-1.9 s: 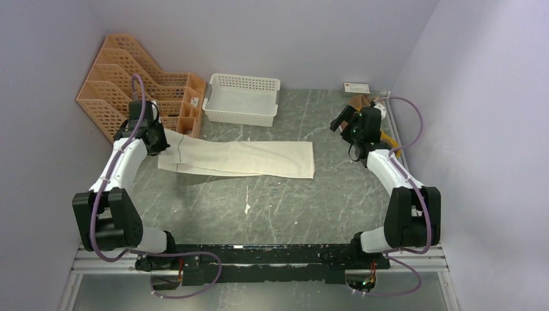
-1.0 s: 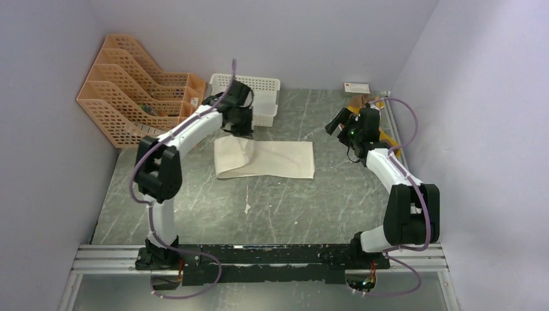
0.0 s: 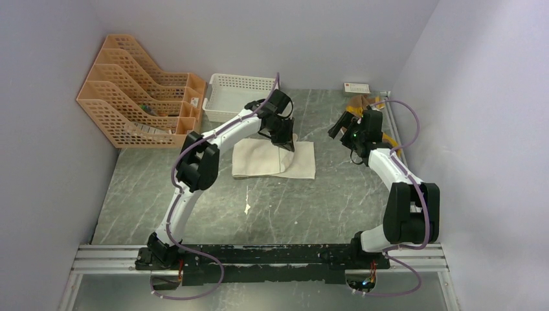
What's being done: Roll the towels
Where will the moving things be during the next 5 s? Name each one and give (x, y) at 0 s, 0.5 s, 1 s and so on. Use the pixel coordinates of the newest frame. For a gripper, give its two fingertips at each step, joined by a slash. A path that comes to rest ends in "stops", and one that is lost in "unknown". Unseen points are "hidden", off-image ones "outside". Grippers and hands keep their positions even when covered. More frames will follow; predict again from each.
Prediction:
robot's left gripper: (295, 151)/(295, 151) (307, 155)/(307, 155) (309, 158)/(316, 156) (286, 137)/(299, 133) (231, 161)/(243, 158) (235, 161)/(245, 158) (242, 159)/(247, 158) (245, 169)/(246, 169) (261, 191)/(262, 188) (260, 190)/(272, 172) (219, 178)/(234, 162)
robot's right gripper: (330, 131)/(349, 143) (330, 134)/(349, 145) (329, 137)/(348, 148) (330, 144)/(346, 157) (315, 143)/(329, 152) (309, 157)/(325, 163) (307, 157)/(322, 160) (310, 153)/(311, 153) (295, 138)/(296, 138) (290, 126)/(307, 118) (265, 169)/(283, 150)

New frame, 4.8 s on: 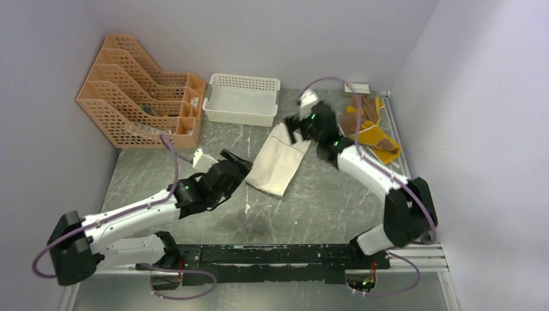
robot's left gripper: (237, 179)/(250, 161) (211, 182)/(227, 168) (212, 185)/(228, 172) (218, 182)/(234, 171) (227, 176)/(241, 166) (246, 170)/(260, 162) (245, 169)/(258, 163) (251, 176)/(264, 172) (256, 171)/(265, 167) (259, 167)/(265, 165) (259, 166)/(265, 165)
robot's right gripper: (289, 130)/(312, 119) (254, 194)/(266, 174) (263, 191)/(268, 184) (262, 188)/(263, 187) (263, 179)/(263, 179) (268, 177)/(269, 177) (272, 178)/(273, 178) (273, 178)/(273, 178) (273, 178)/(273, 179) (274, 168)/(278, 169) (265, 170)/(274, 162)

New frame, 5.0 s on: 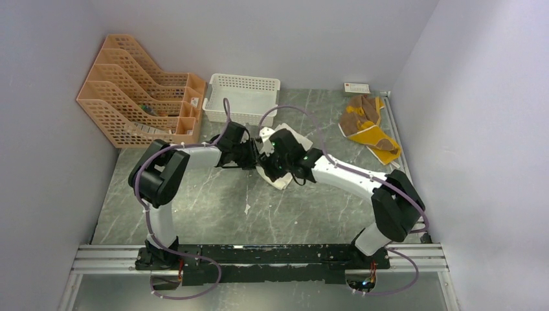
cream towel: (283, 156) (283, 155) (283, 155) (282, 155) (279, 156) (274, 162) (274, 164) stops
robot's left gripper: (259, 166)/(265, 164) (260, 166)/(265, 164) (260, 167)/(265, 164) (258, 166)/(265, 163) (231, 153)/(243, 147) (232, 164)/(243, 159) (248, 171)/(259, 166) (249, 176)/(260, 170) (244, 178)/(259, 171) (254, 179)/(263, 175) (254, 178)/(256, 176)
robot's right gripper: (267, 173)/(276, 165) (267, 183)/(275, 173) (269, 185)/(277, 175) (272, 181)/(274, 178) (267, 179)/(269, 178) (268, 173)/(268, 174) (266, 178)/(267, 179) (258, 184)/(259, 184) stops

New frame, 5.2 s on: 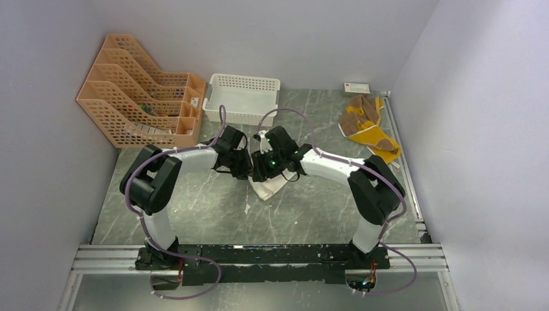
robot's left gripper: (254, 178)/(256, 176) (254, 177)/(257, 176) (254, 177)/(257, 176) (255, 177)/(257, 176) (252, 177)/(255, 175) (229, 156)/(239, 151) (238, 175)/(247, 172) (245, 182)/(254, 178) (252, 184)/(255, 182) stops
robot's right gripper: (254, 180)/(262, 176) (260, 191)/(268, 183) (254, 193)/(263, 184) (259, 191)/(263, 188) (257, 191)/(259, 190) (258, 190)/(259, 189) (257, 194)/(257, 194) (257, 193)/(258, 194) (256, 193)/(258, 194) (262, 185)/(271, 179) (257, 191)/(269, 179)

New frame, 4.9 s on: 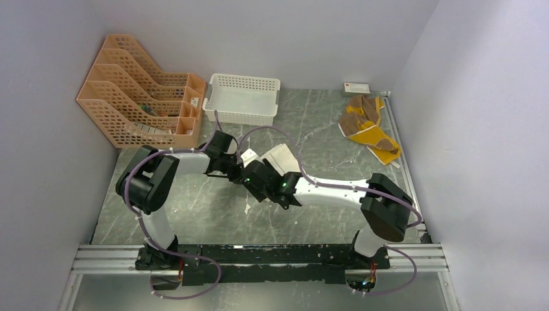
robot's left gripper: (254, 183)/(257, 182) (255, 183)/(258, 182) (255, 183)/(258, 182) (238, 168)/(248, 163) (241, 162)/(251, 158) (252, 173)/(262, 168) (256, 173)/(261, 171) stops
robot's right gripper: (258, 189)/(269, 178) (256, 200)/(267, 186) (260, 193)/(267, 186) (263, 189)/(267, 187) (271, 178)/(274, 178) (269, 182)/(271, 183) (266, 178)/(274, 178) (270, 175)/(281, 166) (260, 188)/(277, 168) (260, 189)/(275, 171) (265, 186)/(271, 180)

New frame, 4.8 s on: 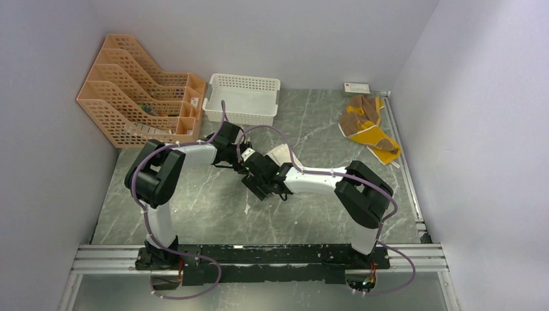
robot's left gripper: (257, 173)/(262, 171) (250, 170)/(260, 166) (243, 154)/(257, 149) (252, 171)/(266, 166) (246, 164)/(261, 158) (250, 183)/(264, 175) (259, 181)/(268, 175) stops
robot's right gripper: (260, 191)/(274, 176) (265, 184)/(268, 182) (269, 179)/(271, 179) (264, 185)/(266, 186) (265, 185)/(267, 186) (265, 187)/(267, 187) (265, 187)/(269, 188) (268, 180)/(285, 170) (265, 191)/(281, 175) (265, 195)/(280, 179) (271, 190)/(279, 182)

